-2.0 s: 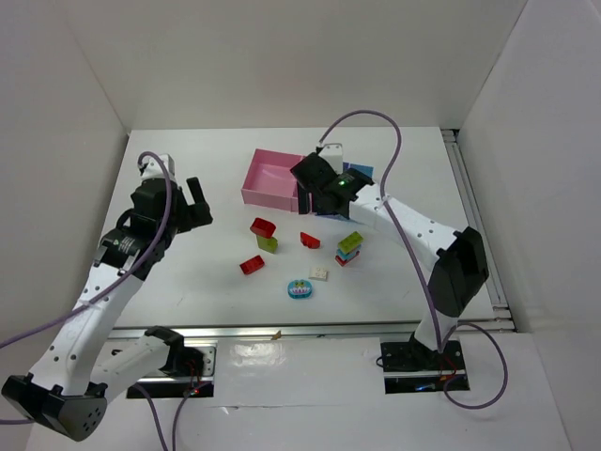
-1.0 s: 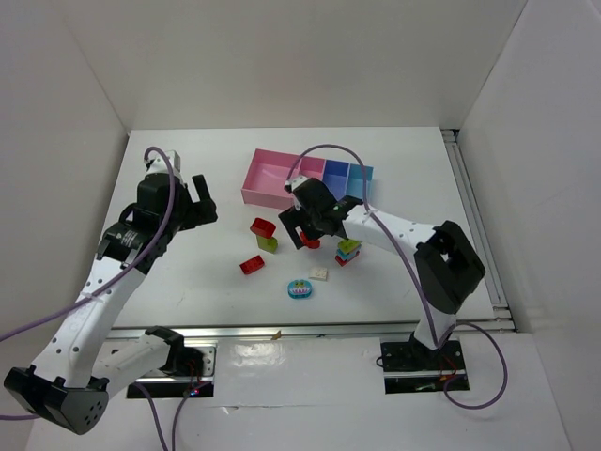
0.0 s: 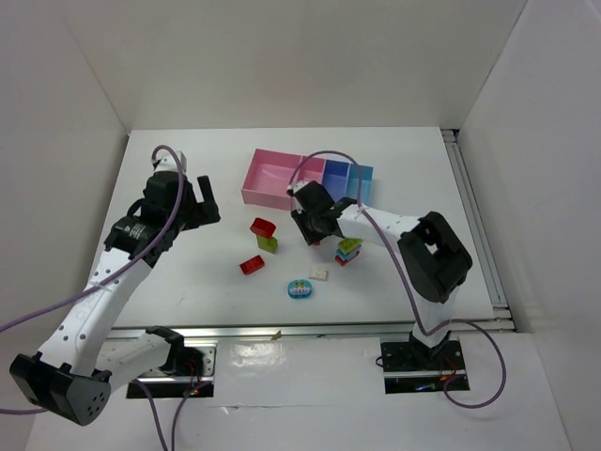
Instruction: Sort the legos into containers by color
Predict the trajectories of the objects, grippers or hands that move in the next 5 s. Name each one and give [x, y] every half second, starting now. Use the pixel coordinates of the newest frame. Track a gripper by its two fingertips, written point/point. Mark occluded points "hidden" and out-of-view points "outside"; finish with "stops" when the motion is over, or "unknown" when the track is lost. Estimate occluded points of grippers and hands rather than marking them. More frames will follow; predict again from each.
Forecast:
small red sloped brick: [313, 239] hidden hidden [354, 198] hidden [353, 203] [353, 203] hidden hidden hidden hidden
red rounded brick: [263, 227] [263, 227] [263, 227] [263, 227] [263, 227] [263, 227] hidden [272, 206] [305, 216] [310, 225] [308, 224]
small lime green brick: [266, 238] [266, 238] [266, 238] [266, 238] [266, 238] [266, 238] [266, 238] [272, 218] [298, 229] [303, 239] [301, 237]
small lime green brick: [267, 241] [267, 241] [267, 241] [267, 241] [267, 241] [267, 241] [267, 241] [272, 222] [295, 235] [300, 245] [297, 244]
lime green curved brick: [268, 244] [268, 244] [268, 244] [268, 244] [268, 244] [268, 244] [268, 243] [272, 227] [292, 240] [297, 252] [293, 252]
lime green square brick: [269, 248] [269, 248] [269, 248] [269, 248] [269, 248] [269, 248] [269, 247] [271, 231] [290, 247] [294, 260] [291, 259]
robot's left gripper: [180, 213]/[214, 206] [181, 213]/[215, 206] [196, 222]/[228, 217] [200, 225]/[231, 219] [180, 224]/[211, 214] [178, 223]/[208, 212] [178, 223]/[209, 212] [193, 212]/[223, 206] [263, 210]/[274, 220] [285, 224]/[288, 237] [302, 232]/[300, 245]
robot's right gripper: [308, 238]/[314, 235] [337, 188]/[345, 188] [352, 183]/[360, 184] [338, 174]/[358, 175] [260, 223]/[279, 203] [257, 237]/[272, 216] [261, 234]/[267, 225] [272, 215]/[280, 207] [303, 222]/[307, 216] [306, 232]/[309, 228] [305, 230]/[306, 227]

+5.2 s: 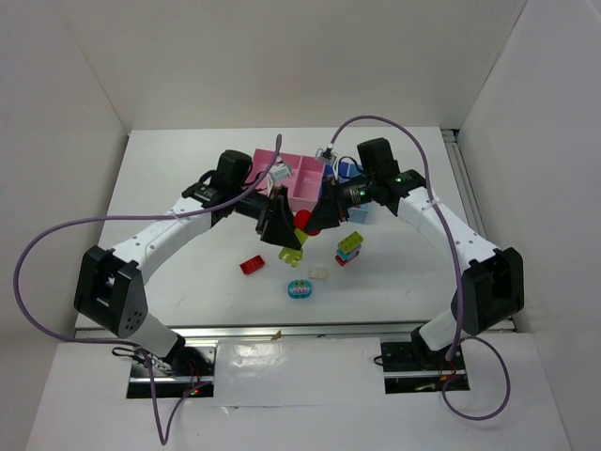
red rounded brick: [307, 223] [304, 221] [318, 192] [340, 185] [358, 184] [358, 181] [358, 184] [358, 184] [358, 184] hidden hidden
small lime green brick: [300, 236] [297, 234] [286, 214] hidden hidden hidden hidden [275, 171] [251, 163] [231, 158] [231, 163]
small lime green brick: [296, 243] [293, 242] [283, 223] [275, 200] [265, 182] [263, 178] [268, 180] [272, 180] [250, 173] [231, 169] [231, 173]
lime green curved brick: [292, 252] [289, 250] [279, 232] [273, 208] [265, 187] [263, 183] [268, 186] [271, 188] [250, 180] [231, 176] [231, 180]
lime green square brick: [289, 258] [286, 257] [276, 239] [271, 213] [265, 192] [263, 188] [267, 192] [269, 194] [249, 187] [232, 182] [232, 186]
robot's left gripper: [303, 235]/[301, 246] [300, 239]/[299, 242] [287, 225]/[287, 228] [276, 185]/[282, 186] [263, 177]/[272, 176] [261, 174]/[270, 172] [267, 176]/[275, 175] [281, 183]/[283, 182] [238, 170]/[246, 167] [227, 170]/[235, 167] [226, 171]/[235, 167]
robot's right gripper: [304, 228]/[305, 225] [301, 227]/[302, 224] [310, 199]/[315, 197] [349, 177]/[359, 179] [351, 180]/[361, 182] [347, 179]/[367, 182] [329, 172]/[347, 173] [302, 166]/[313, 166] [288, 172]/[307, 173] [284, 184]/[300, 184] [305, 210]/[319, 209]

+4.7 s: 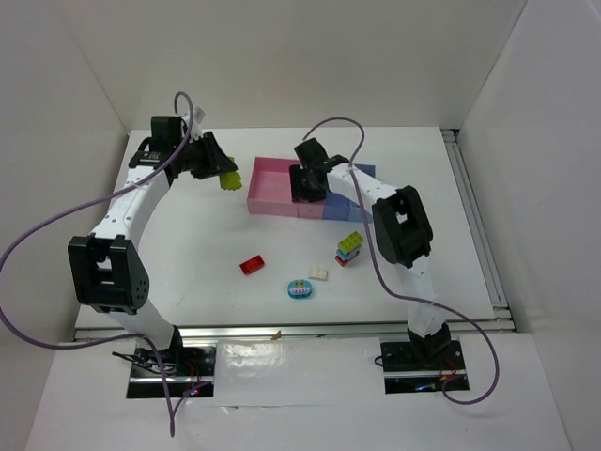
small lime green brick: [230, 162] [232, 163] [235, 163] [258, 169] [266, 166] [266, 166] [259, 170] [281, 181] [285, 190] stops
small lime green brick: [230, 172] [232, 174] [235, 173] [255, 179] [263, 175] [264, 174] [257, 180] [277, 191] [282, 199] stops
lime green curved brick: [230, 179] [232, 181] [235, 180] [254, 186] [262, 183] [262, 182] [256, 186] [275, 199] [278, 208] stops
lime green square brick: [231, 184] [233, 187] [236, 186] [253, 193] [261, 189] [261, 188] [256, 193] [273, 207] [276, 215] stops
robot's left gripper: [226, 170]/[234, 167] [227, 173]/[236, 170] [232, 172]/[240, 169] [260, 176]/[264, 175] [268, 175]/[270, 174] [263, 174]/[269, 171] [255, 180]/[262, 177] [281, 192]/[284, 190] [287, 199]/[288, 199] stops
robot's right gripper: [294, 202]/[309, 201] [307, 210]/[321, 208] [301, 196]/[318, 193] [297, 169]/[316, 169] [293, 168]/[305, 168] [312, 162]/[331, 165] [322, 169]/[342, 172] [307, 184]/[322, 187] [300, 176]/[308, 177] [288, 188]/[292, 189] [285, 192]/[287, 193]

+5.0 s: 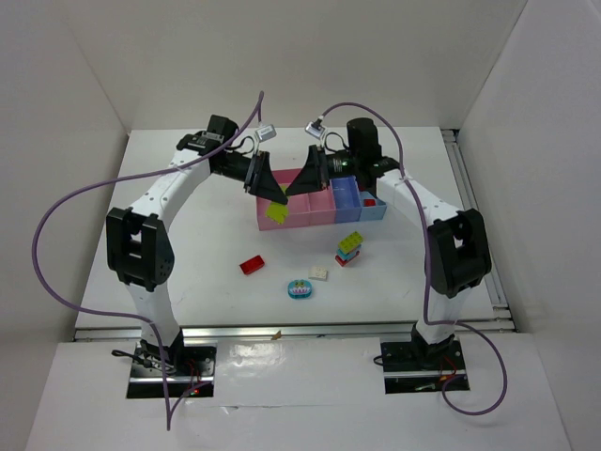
small lime green brick: [284, 192] [287, 187] [295, 175] [296, 154] [285, 175] [283, 206] stops
small lime green brick: [280, 202] [284, 197] [284, 199] [264, 194] [238, 172] [247, 167] [252, 163] [255, 163] [257, 164] [258, 166] [280, 192]
lime green curved brick: [277, 210] [283, 207] [282, 208] [264, 201] [239, 179] [248, 175] [253, 170] [256, 175] [260, 179] [295, 174] [332, 166]
lime green square brick: [275, 217] [281, 213] [281, 214] [263, 207] [240, 185] [248, 181] [254, 177] [257, 181] [262, 185] [298, 179] [334, 171]
robot's left gripper: [287, 201]/[288, 201] [290, 197]/[291, 198] [290, 198]/[292, 198] [267, 195]/[271, 193] [238, 172]/[244, 169] [247, 168]/[251, 165] [256, 162]/[258, 159] [262, 162]/[263, 159] [263, 162]/[264, 159] [261, 165]/[266, 162] [271, 187]/[288, 180]
robot's right gripper: [285, 192]/[287, 193] [291, 186]/[293, 187] [296, 175]/[299, 177] [307, 145]/[312, 147] [283, 175]/[291, 175] [283, 183]/[298, 183] [269, 174]/[279, 171] [253, 181]/[258, 180] [256, 190]/[260, 190] [292, 184]/[299, 183] [329, 177]/[338, 177]

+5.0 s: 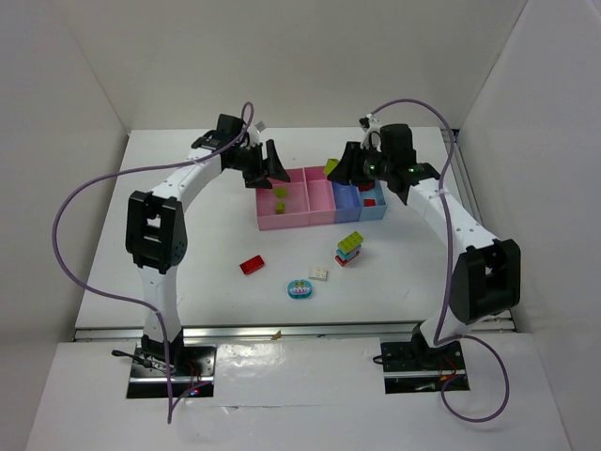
small lime green brick: [280, 192] [296, 209] stops
lime green curved brick: [332, 166] [327, 171] [318, 176] [318, 175] [318, 175] [316, 175] [315, 181] [314, 183] [294, 201] [285, 185] [278, 187]
lime green square brick: [334, 171] [331, 176] [322, 180] [322, 180] [321, 179] [320, 178] [314, 175] [313, 176] [311, 168] [315, 160] [311, 169]
robot's left gripper: [271, 186]/[288, 180] [287, 185]/[296, 179] [309, 186]/[308, 186] [312, 183]/[311, 184] [313, 181]/[313, 182] [314, 183]/[313, 183] [310, 185]/[310, 185] [308, 187]/[308, 187] [290, 203]/[291, 202] [277, 187]/[283, 185] [268, 189]/[280, 186]
robot's right gripper: [329, 177]/[338, 177] [325, 182]/[331, 182] [318, 186]/[321, 186] [317, 185]/[320, 184] [316, 185]/[318, 185] [314, 185]/[316, 184] [311, 180]/[315, 178] [311, 179]/[314, 179] [309, 177]/[312, 178] [313, 159]/[320, 160] [310, 174]/[318, 175]

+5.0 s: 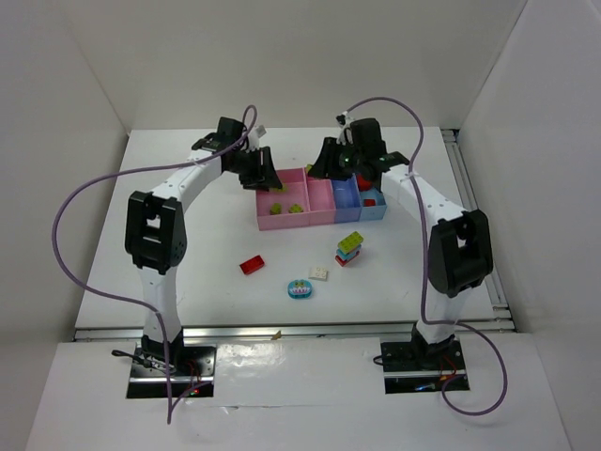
lime green curved brick: [278, 187] [278, 194] [277, 201] stops
lime green square brick: [311, 169] [300, 180] [290, 190] [285, 195] [285, 195] [285, 195] [285, 195] [285, 195] hidden hidden hidden
long lime green brick: [350, 241] [350, 241] [350, 241] [350, 241] [350, 241] [350, 242] [345, 228] [332, 193] [325, 189] [320, 190] [318, 191]
red and cyan brick stack: [347, 256] [347, 256] [347, 256] [347, 256] [347, 256] [347, 256] [337, 240] [311, 198] [302, 195] [297, 196] [293, 195]
robot's left gripper: [268, 189]/[280, 186] [250, 174]/[270, 169] [228, 179]/[252, 171] [238, 190]/[261, 183] [239, 192]/[262, 186] [240, 195]/[262, 189] [255, 183]/[274, 179] [283, 194]/[286, 188] [296, 196]/[295, 191] [306, 200]/[304, 197] [305, 200]/[304, 198]
robot's right gripper: [309, 174]/[318, 175] [289, 177]/[298, 177] [302, 178]/[320, 178] [340, 209]/[368, 221] [343, 228]/[365, 241] [349, 237]/[359, 243] [346, 225]/[357, 229] [329, 184]/[334, 185] [322, 182]/[325, 182] [317, 182]/[319, 183] [315, 184]/[317, 185]

